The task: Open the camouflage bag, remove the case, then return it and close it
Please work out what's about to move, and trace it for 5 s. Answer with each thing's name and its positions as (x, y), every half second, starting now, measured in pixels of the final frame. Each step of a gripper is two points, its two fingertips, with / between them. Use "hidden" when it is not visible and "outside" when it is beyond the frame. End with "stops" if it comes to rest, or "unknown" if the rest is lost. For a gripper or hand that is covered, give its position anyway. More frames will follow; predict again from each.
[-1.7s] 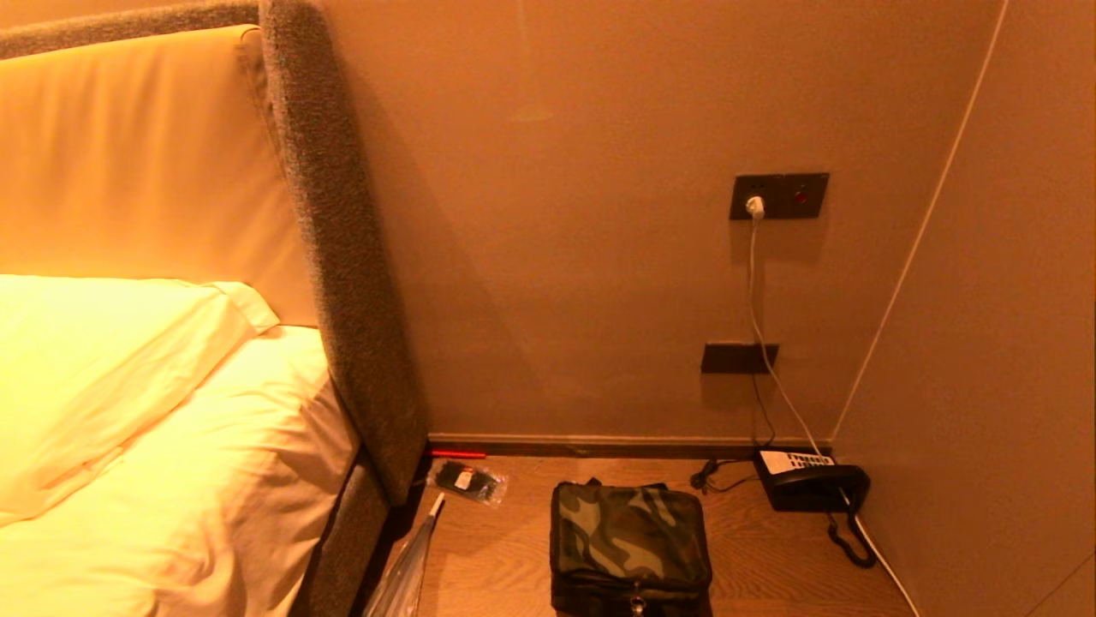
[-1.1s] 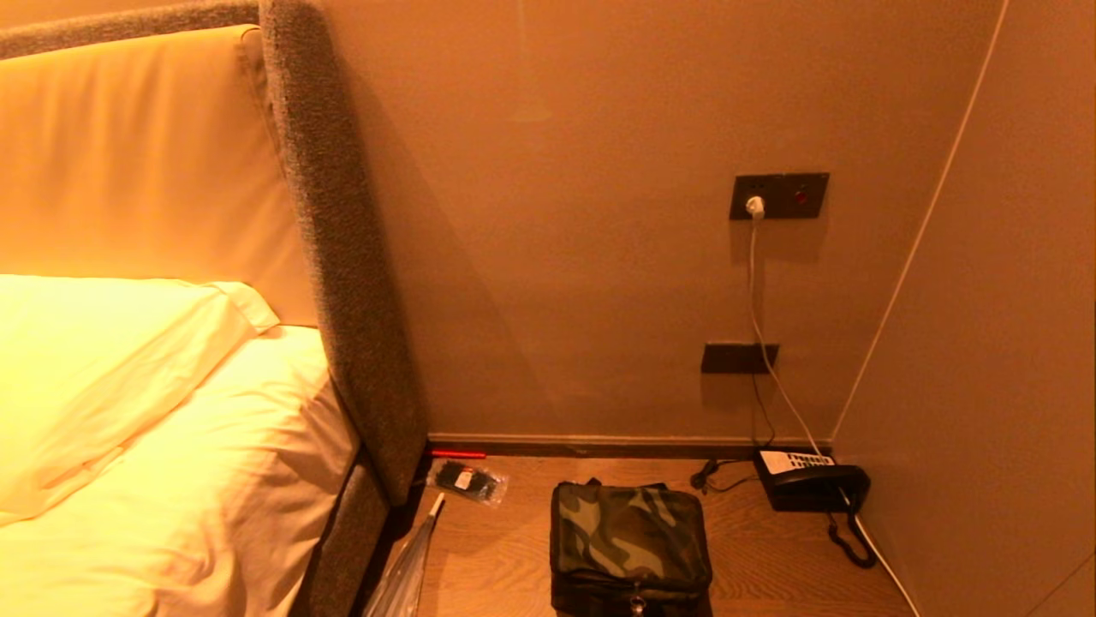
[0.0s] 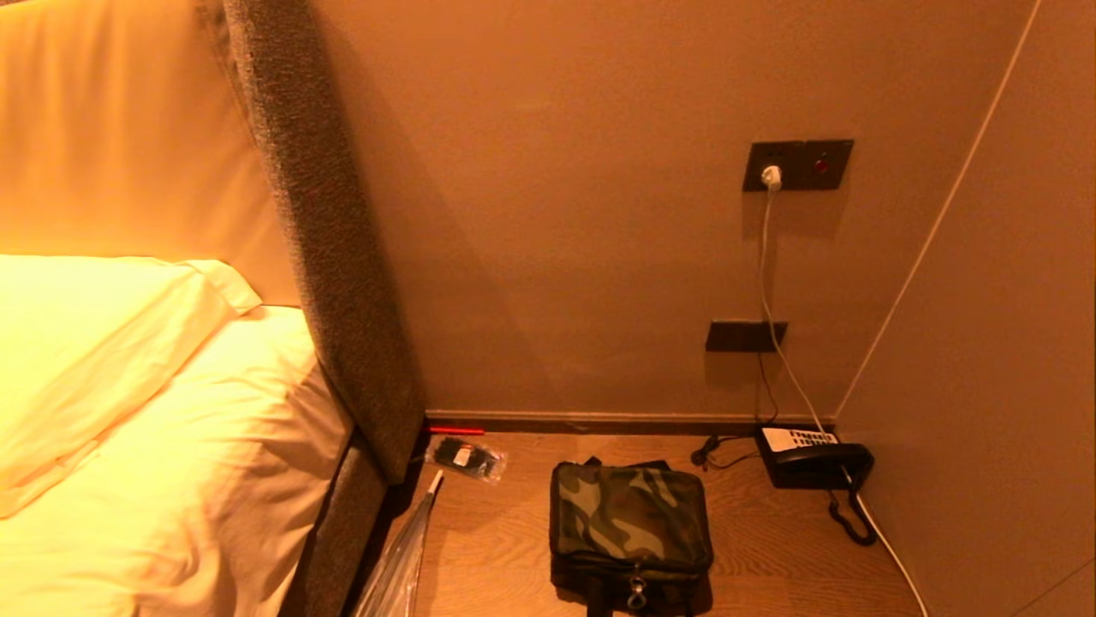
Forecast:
camouflage bag: (630, 531) (629, 509) (628, 487) (626, 466) (625, 447) (627, 422) (630, 398) (634, 375) (639, 353) (646, 329) (652, 311)

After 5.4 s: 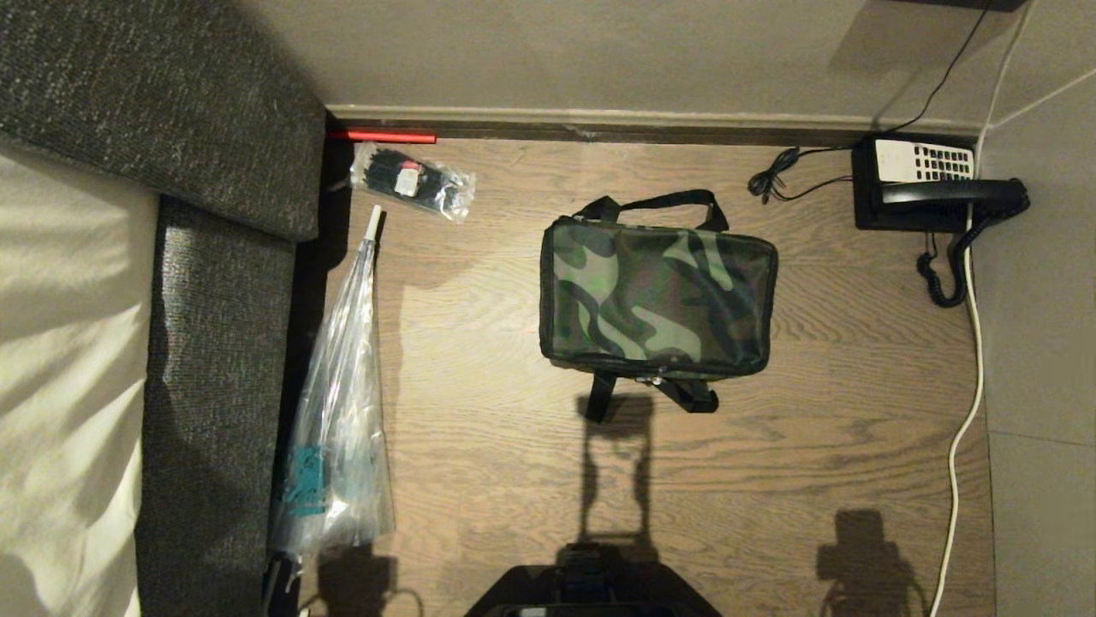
robot's right gripper: outside outside (986, 469)/(988, 469) (762, 438)/(791, 433) (668, 402)/(716, 390) (636, 423)/(697, 402) (622, 406)/(688, 392) (619, 398)/(686, 386) (620, 397)/(687, 388) (616, 377)/(684, 373) (627, 371)/(677, 369)

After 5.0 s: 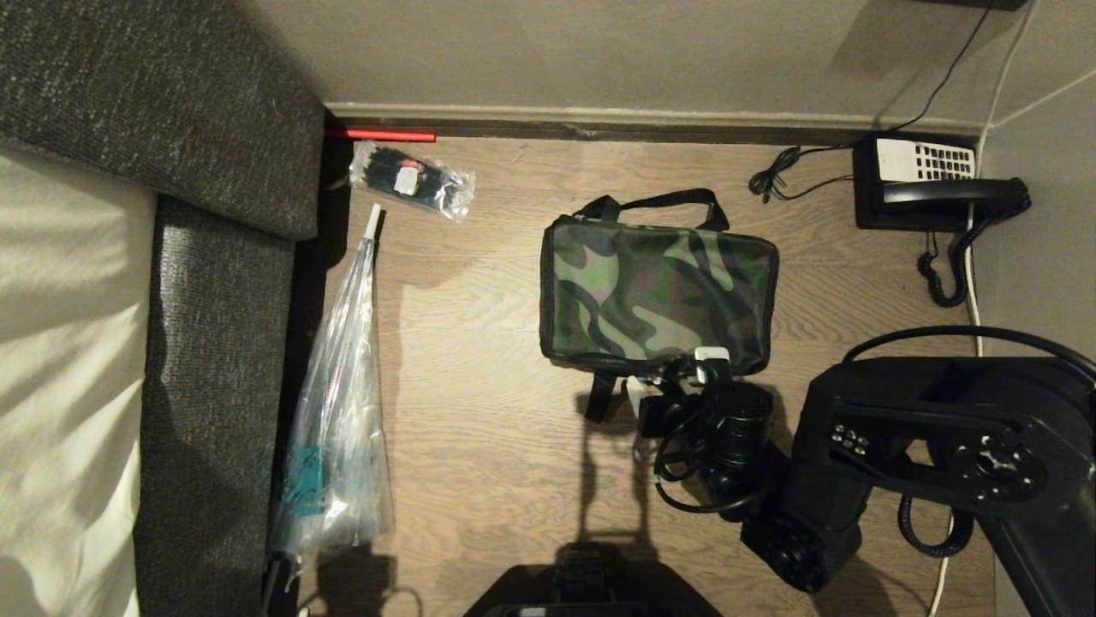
robot's right gripper: (627, 371)/(677, 369) (655, 369)/(657, 369) (668, 378)/(669, 378) (678, 386)/(679, 386) (690, 380)/(692, 380) (709, 376)/(711, 376) (723, 368)/(725, 368) (733, 363)/(734, 363) (746, 365)/(748, 365) (764, 375)/(766, 375) (785, 372)/(786, 372)

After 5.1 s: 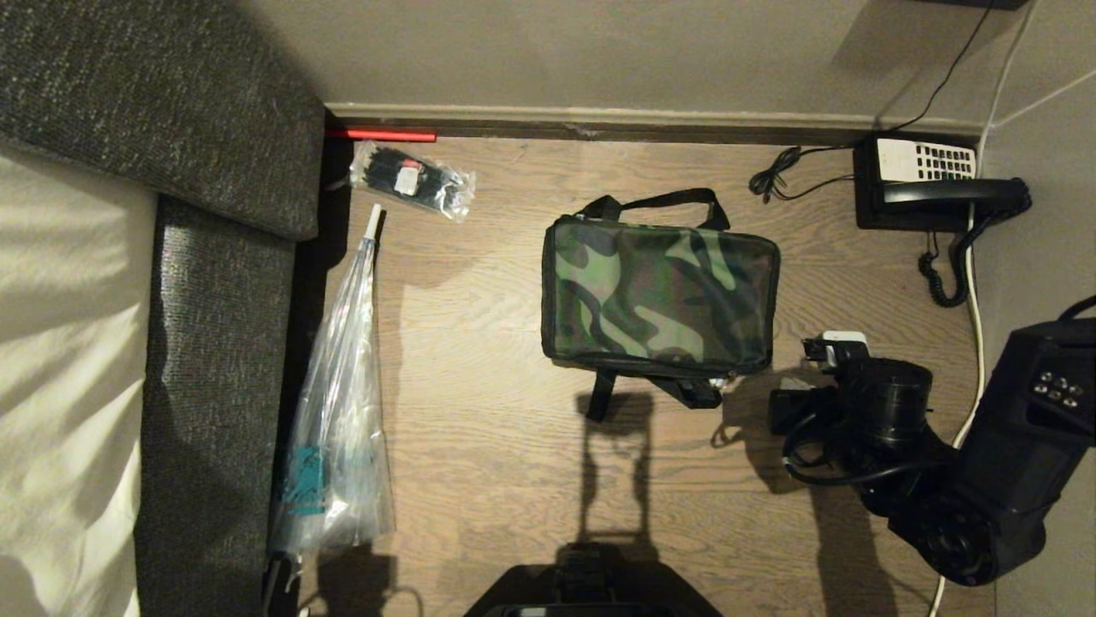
robot's right gripper: (787, 370)/(789, 370) (785, 363)/(787, 363) (722, 375)/(746, 374) (694, 380)/(744, 376) (695, 381)/(756, 377) (702, 379)/(754, 377) (728, 377)/(730, 376) (735, 375)/(737, 375) (745, 368)/(747, 368) (757, 367)/(759, 366) (766, 363)/(768, 363)

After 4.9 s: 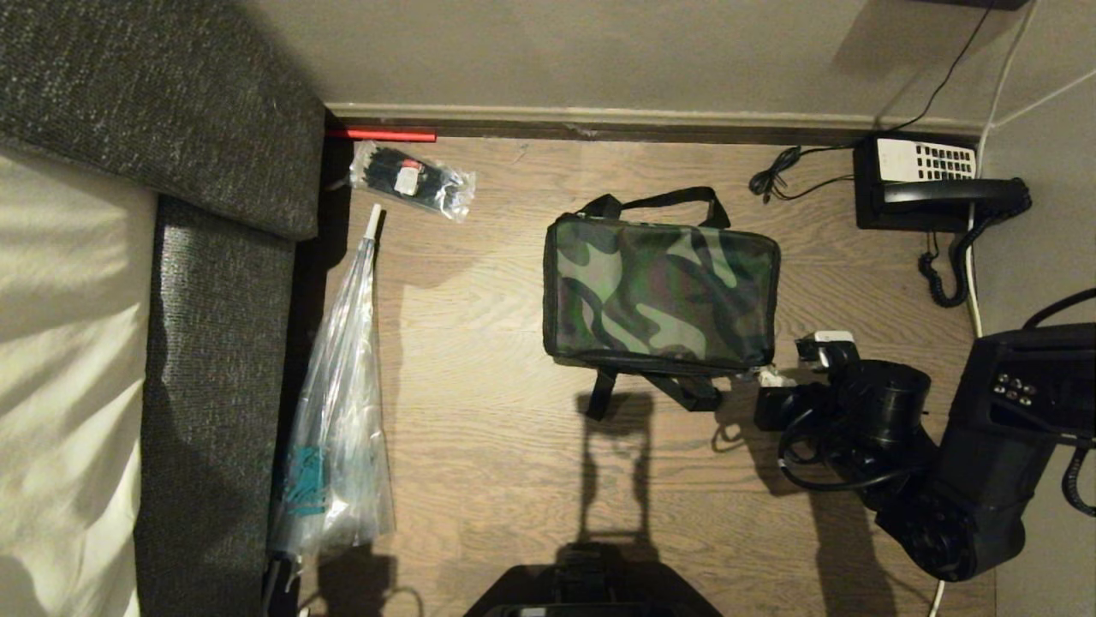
robot's right gripper: (766, 363)/(768, 363) (776, 360)/(778, 360) (782, 352)/(784, 352) (788, 346)/(790, 346) (786, 334)/(789, 334) (785, 327)/(787, 327) (785, 319)/(787, 319) (785, 305)/(787, 305) (786, 299)/(788, 299) (789, 289)/(791, 289) (788, 279)/(790, 279)

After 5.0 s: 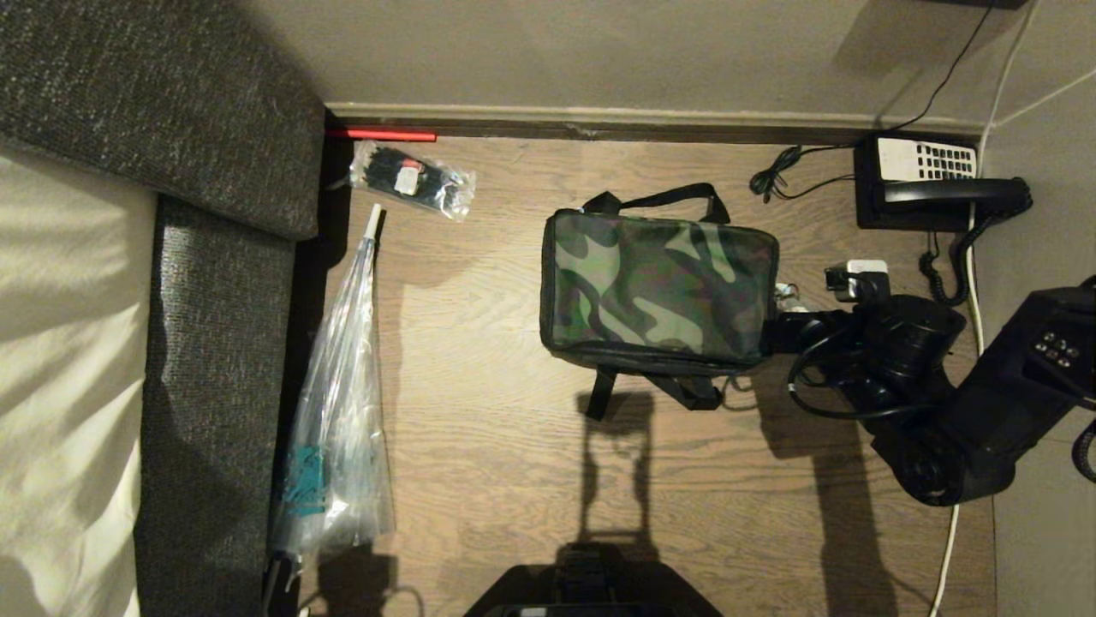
robot's right gripper: (788, 279)/(790, 279) (790, 271)/(792, 271) (792, 265)/(794, 265) (789, 260)/(791, 260) (795, 254)/(797, 254) (802, 252)/(804, 253) (805, 245)/(807, 245) (805, 239)/(807, 240) stops

